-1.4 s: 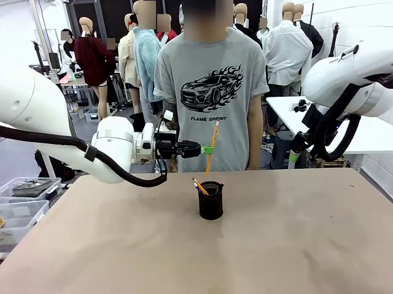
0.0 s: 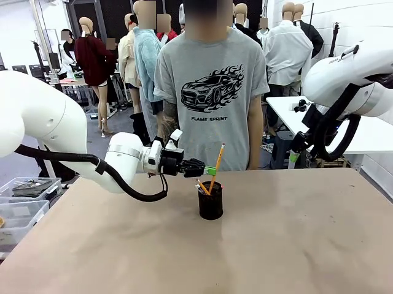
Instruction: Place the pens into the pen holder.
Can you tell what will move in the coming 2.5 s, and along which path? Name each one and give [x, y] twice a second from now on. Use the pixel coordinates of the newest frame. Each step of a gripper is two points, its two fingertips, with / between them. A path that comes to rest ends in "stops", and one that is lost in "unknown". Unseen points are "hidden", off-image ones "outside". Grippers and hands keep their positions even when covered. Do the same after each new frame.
yellow pencil with eraser: [216, 171] [216, 180] [216, 189] stops
robot's left gripper: [216, 172]/[216, 172] [215, 177]/[215, 176] [213, 177]/[215, 173] [209, 162]/[212, 156] [192, 158]/[193, 151] [157, 157]/[151, 150]

